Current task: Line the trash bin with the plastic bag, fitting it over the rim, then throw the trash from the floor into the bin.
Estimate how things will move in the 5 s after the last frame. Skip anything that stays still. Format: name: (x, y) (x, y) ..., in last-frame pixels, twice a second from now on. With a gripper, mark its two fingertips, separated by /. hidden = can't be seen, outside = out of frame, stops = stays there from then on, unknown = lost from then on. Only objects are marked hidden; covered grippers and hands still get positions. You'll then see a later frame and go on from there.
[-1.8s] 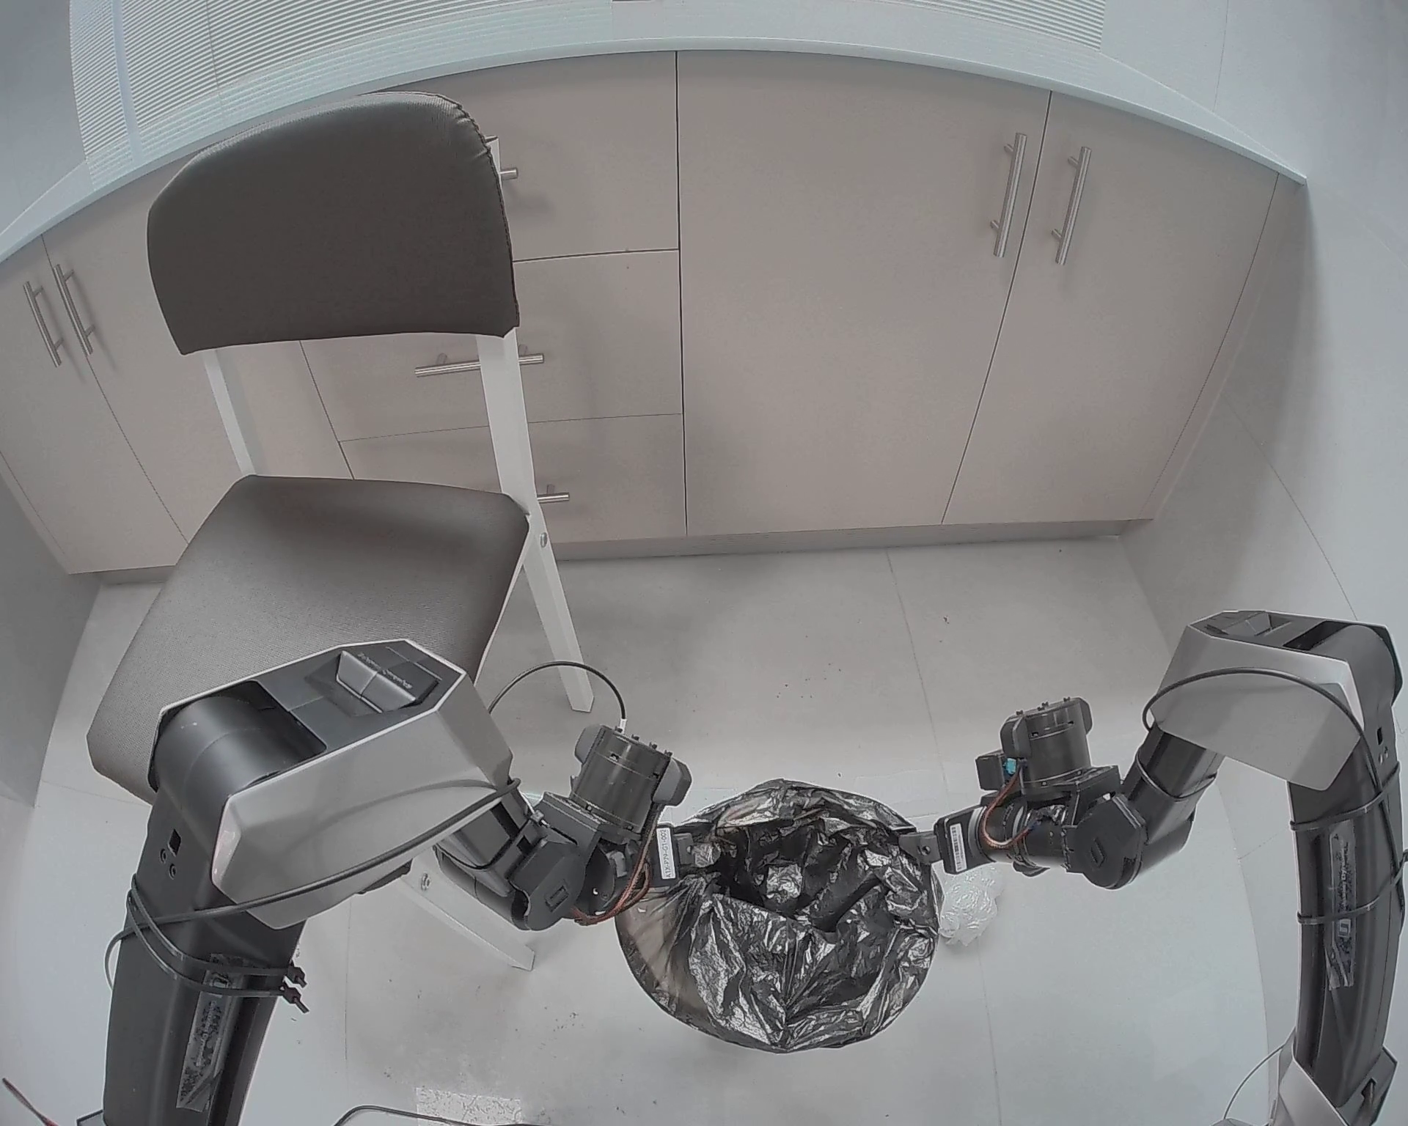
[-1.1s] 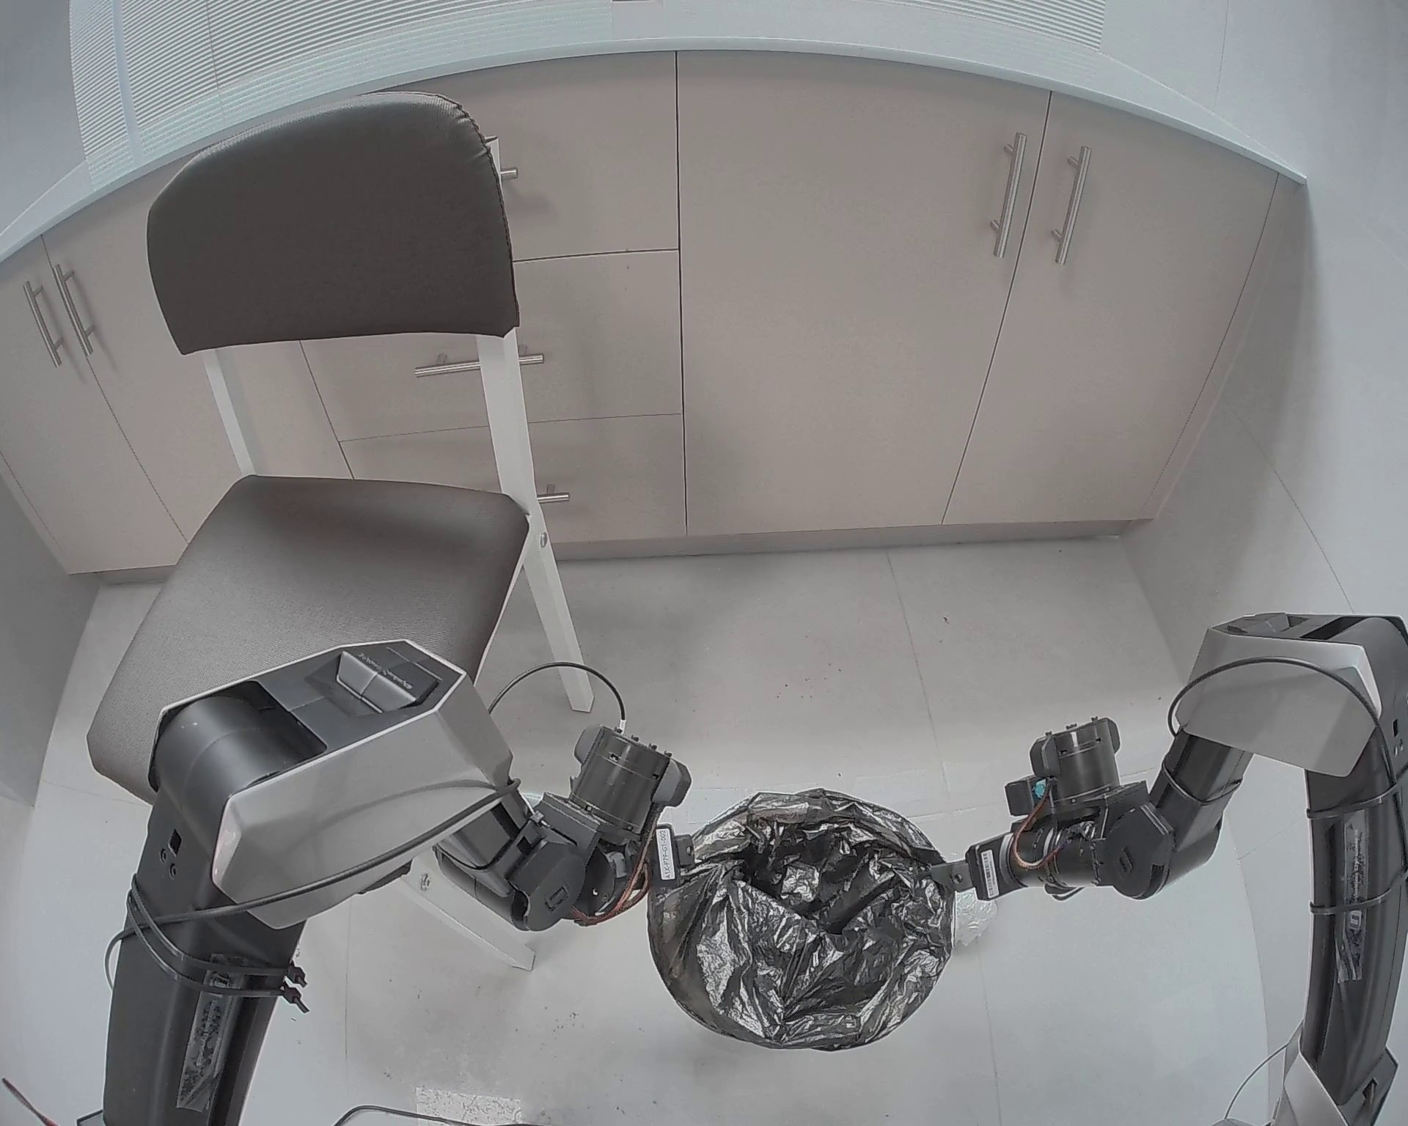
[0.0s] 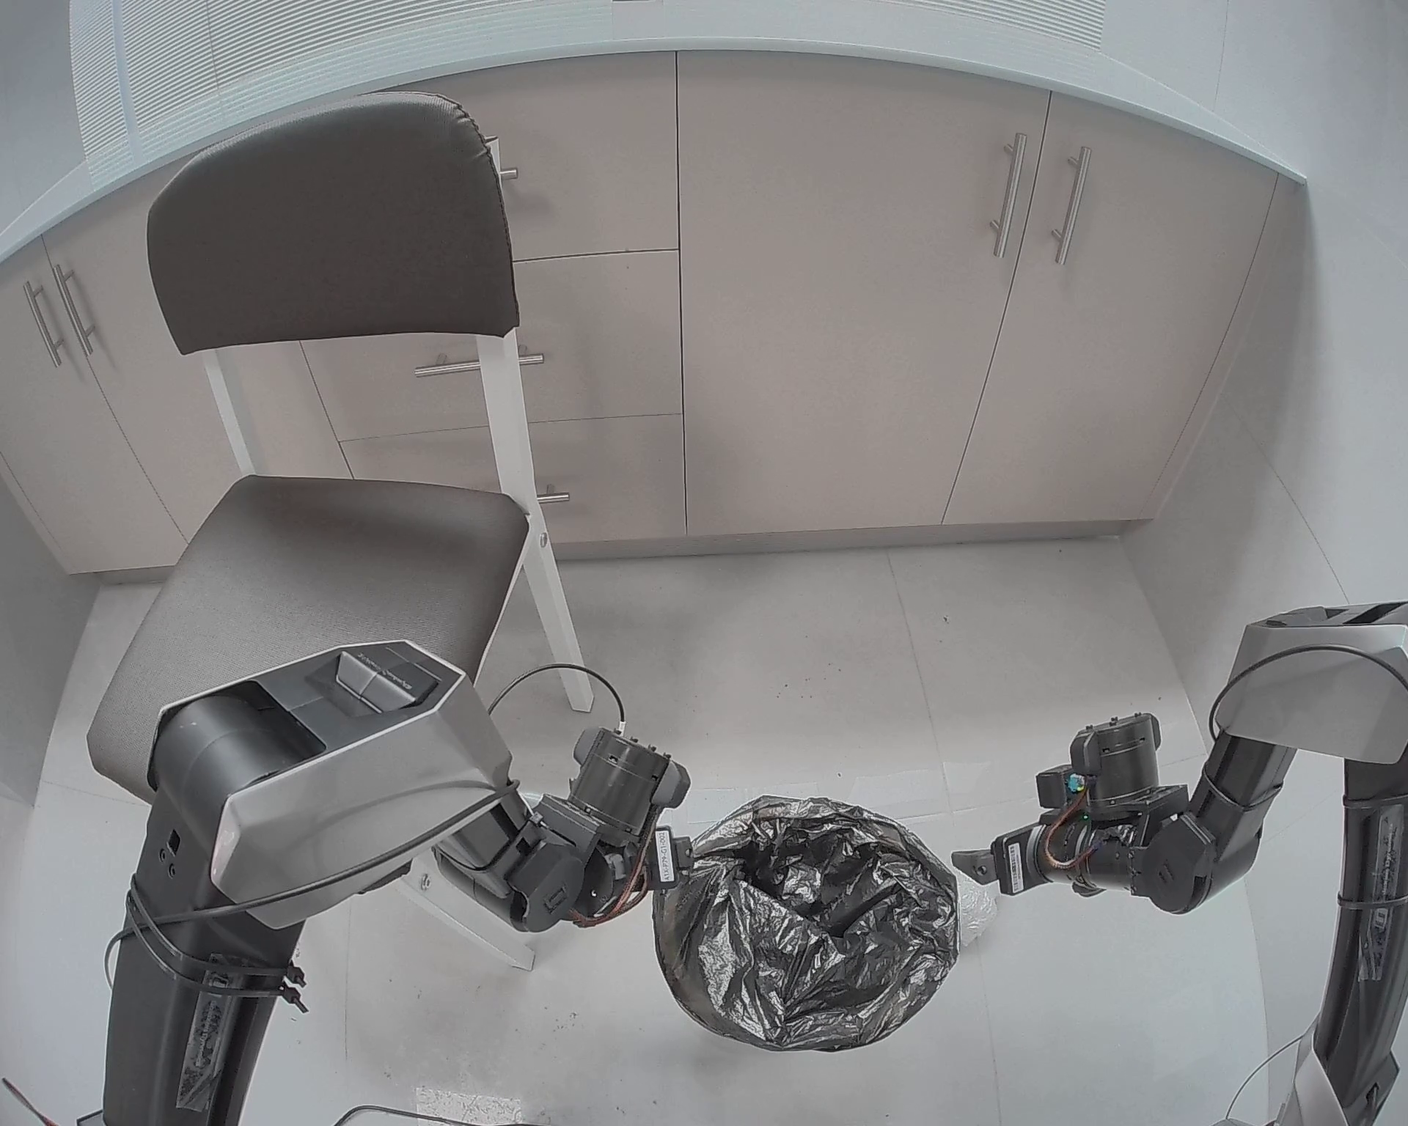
robot's left gripper: (577, 856)/(680, 847) (620, 875)/(729, 871) (642, 895)/(750, 907) (617, 906)/(724, 926) (662, 928)/(776, 933) (665, 897)/(801, 882) (296, 681)/(415, 633) outside/(48, 778) (20, 928)/(103, 943) (54, 942)/(152, 986) (61, 945)/(160, 993)
robot's right gripper: (960, 854)/(1042, 824) (923, 811)/(1004, 796) (918, 823)/(997, 809) (916, 824)/(995, 810) (917, 830)/(996, 816) (936, 789)/(1016, 780) (970, 705)/(1051, 704) (983, 660)/(1064, 661) (990, 669)/(1072, 666) (987, 580)/(1068, 585) (983, 552)/(1060, 558)

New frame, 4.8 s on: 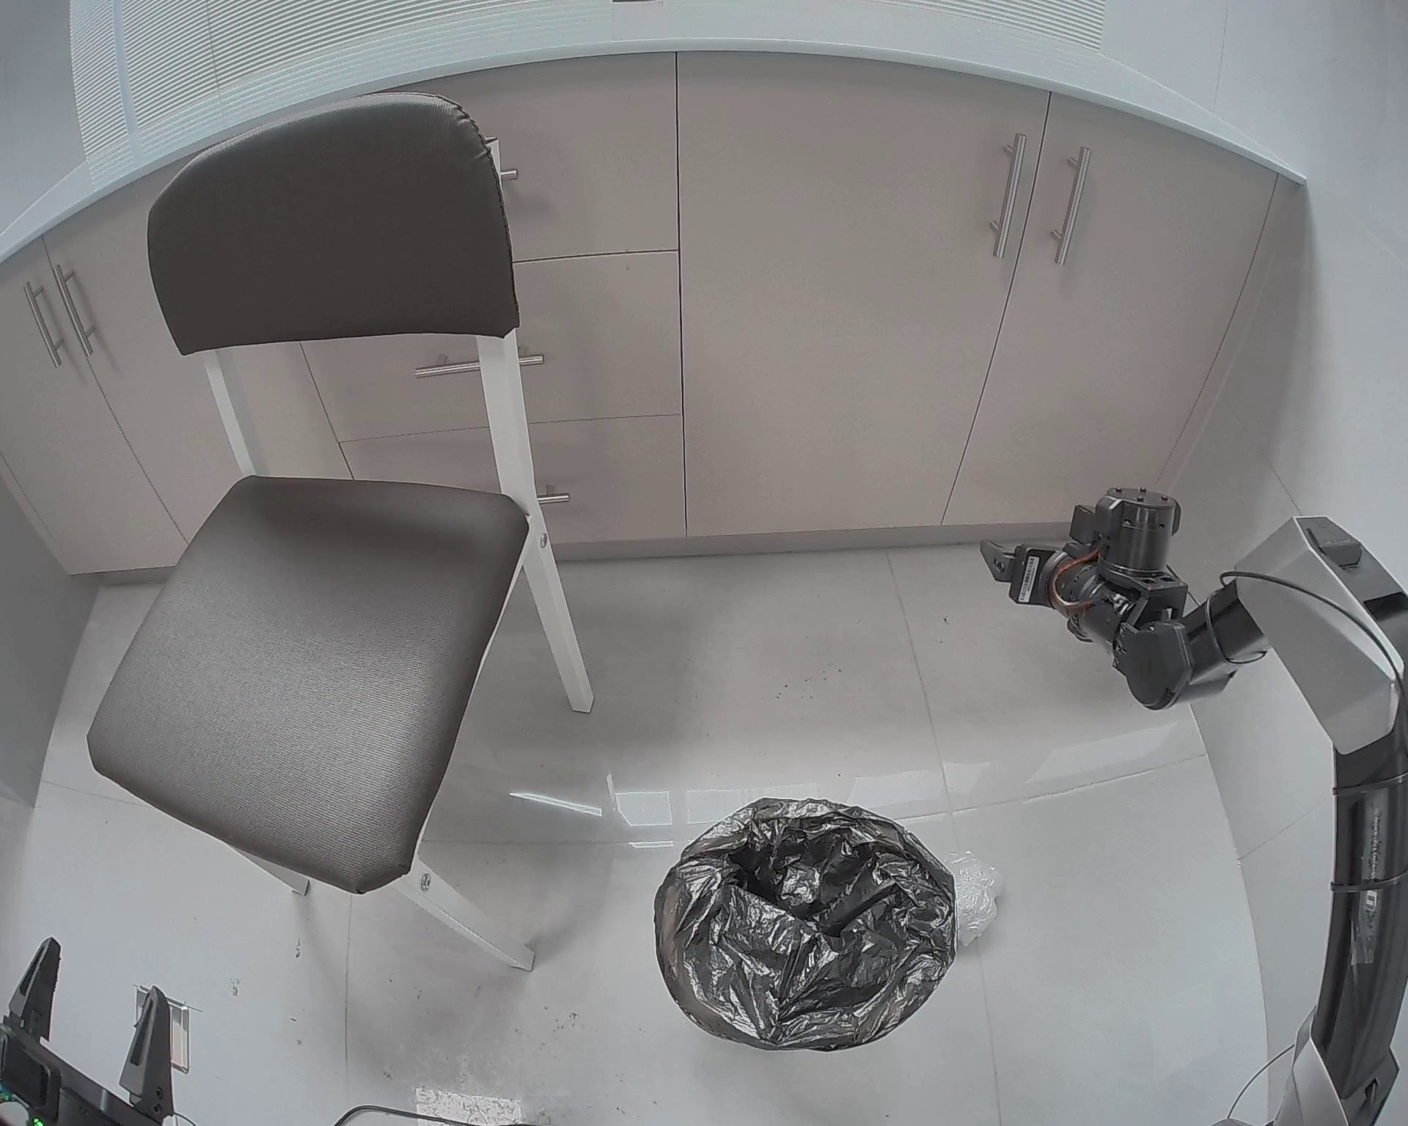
robot's right gripper: (988, 542)/(1068, 551) (966, 760)/(1039, 751) (931, 855)/(1002, 837) (922, 864)/(993, 845) (910, 886)/(982, 864) (932, 885)/(1003, 860) (929, 895)/(1000, 869) (928, 906)/(998, 879) (960, 893)/(968, 890) (959, 896)/(966, 893) (963, 906)/(970, 903)

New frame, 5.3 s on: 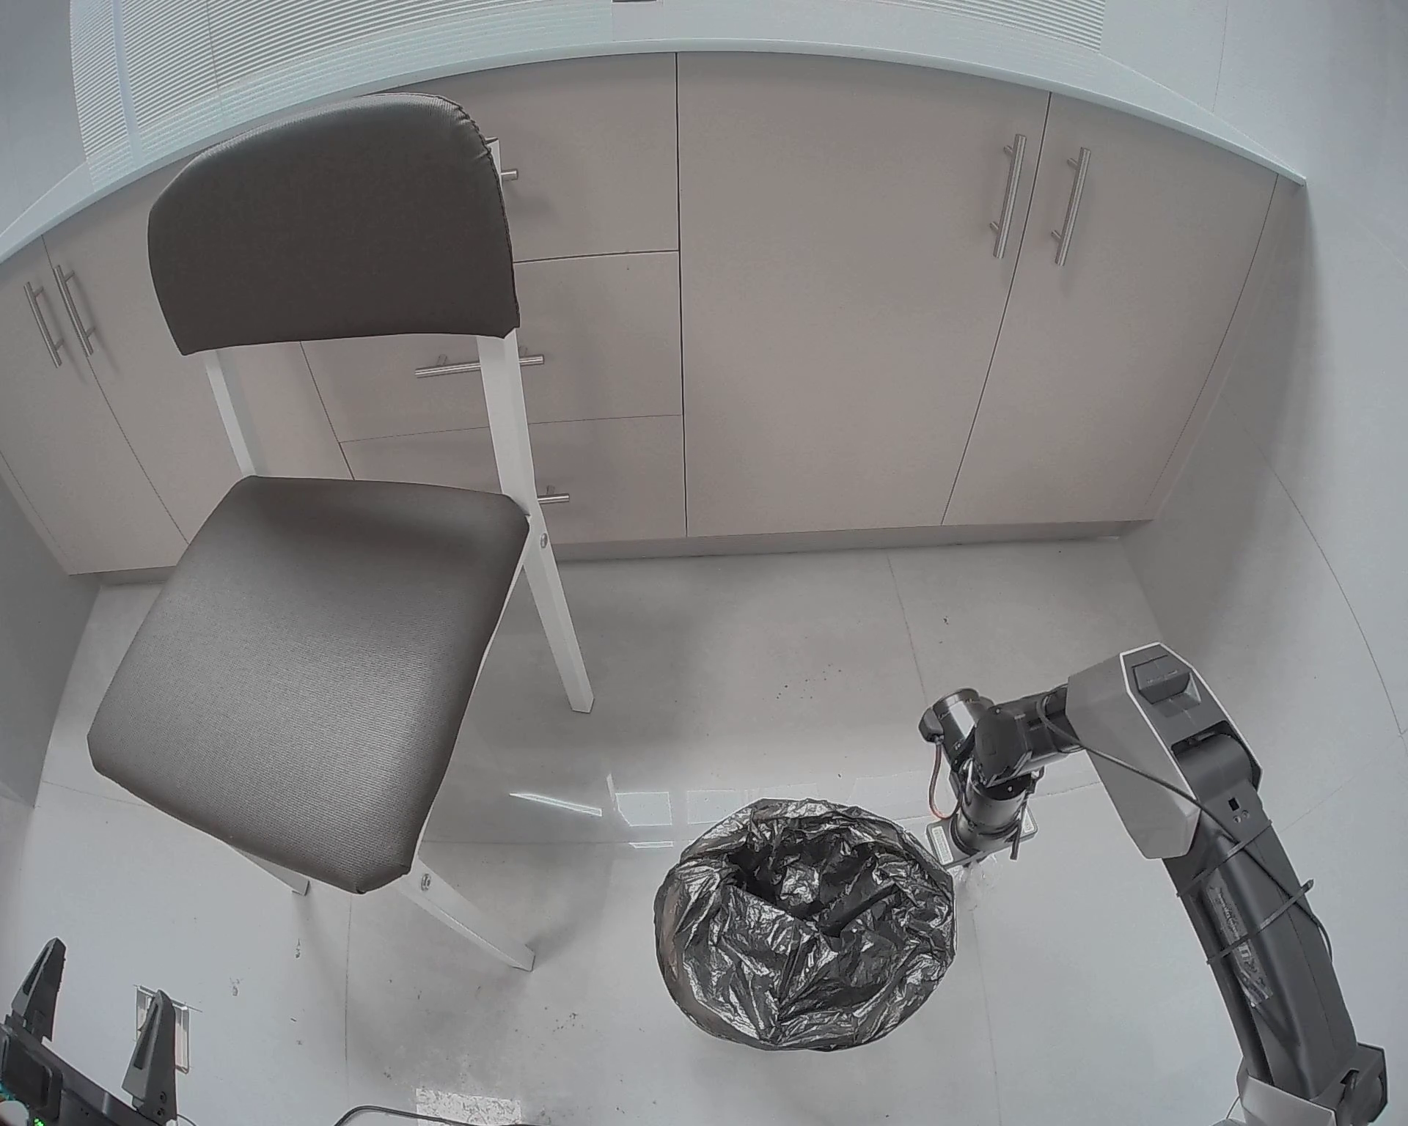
crumpled white plastic trash: (957, 851) (918, 836) (878, 821) (838, 823) (792, 889) (794, 898) (791, 910) (786, 927) stops
robot's right gripper: (969, 859)/(977, 857) (1012, 761)/(1020, 758) (981, 709)/(991, 705) (837, 823)/(847, 816) (798, 878)/(808, 872) (795, 887)/(804, 880) (783, 902)/(816, 878) (738, 924)/(834, 857) (740, 911)/(835, 850) (754, 886)/(849, 821) (928, 715)/(1040, 647)

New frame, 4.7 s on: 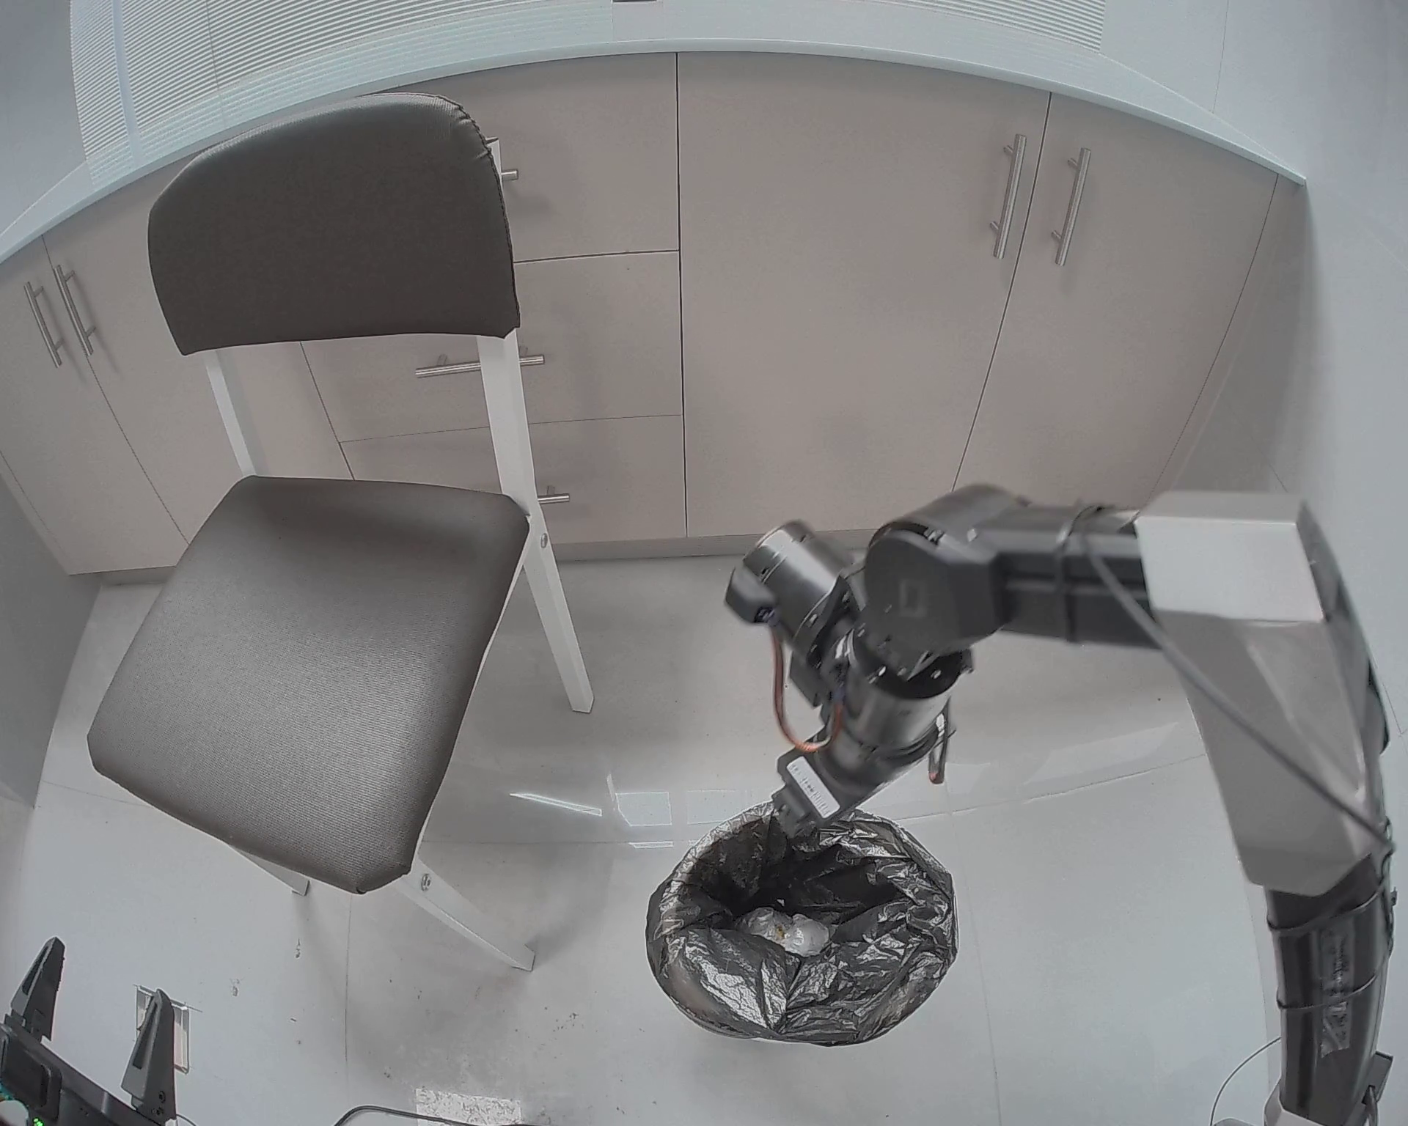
robot's right gripper: (794, 823)/(896, 755) (1052, 666)/(1162, 586) outside outside outside outside outside outside (1357, 953)/outside (1320, 951)/(1394, 901) (1320, 952)/(1393, 902)

